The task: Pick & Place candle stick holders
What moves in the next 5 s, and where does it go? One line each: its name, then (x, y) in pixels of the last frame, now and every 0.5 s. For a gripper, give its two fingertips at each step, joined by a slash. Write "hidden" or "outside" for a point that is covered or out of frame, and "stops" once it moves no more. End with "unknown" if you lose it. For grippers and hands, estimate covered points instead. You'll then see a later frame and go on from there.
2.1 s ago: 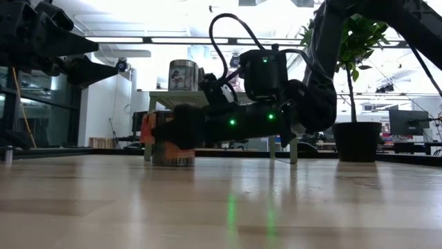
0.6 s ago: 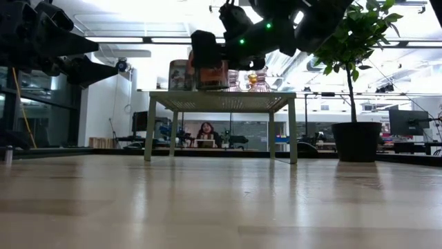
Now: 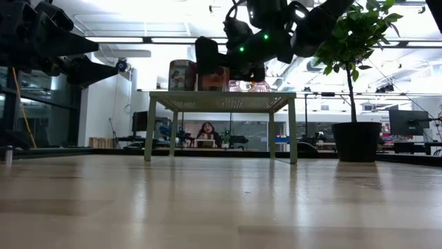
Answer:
robot's right gripper: (199, 69)/(221, 75) (197, 73)/(219, 78) (199, 74)/(222, 78) (200, 69)/(223, 74) (199, 63)/(222, 69) (200, 63)/(223, 69) (197, 55)/(220, 61) (196, 43)/(219, 47) (209, 39)/(230, 38) (216, 32)/(224, 47) (240, 54)/(244, 70)

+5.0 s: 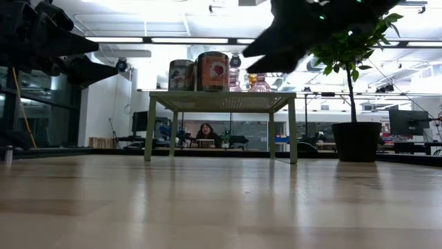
robot's right gripper: (240, 54)/(244, 70) (279, 64)/(276, 79) (278, 74)/(277, 80) (232, 75)/(232, 75) (220, 83)/(220, 83) (223, 85)/(223, 85) (224, 81)/(224, 81) (264, 75)/(264, 75) (300, 84)/(300, 84) (316, 78)/(316, 78) (328, 68)/(328, 68)

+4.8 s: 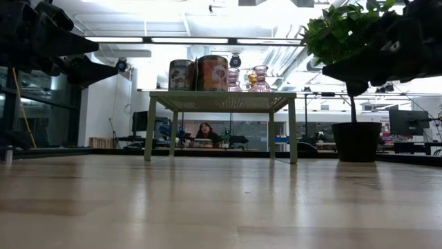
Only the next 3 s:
robot's right gripper: (322, 71)/(322, 71) (337, 69)/(337, 69) (351, 69)/(351, 69) stops

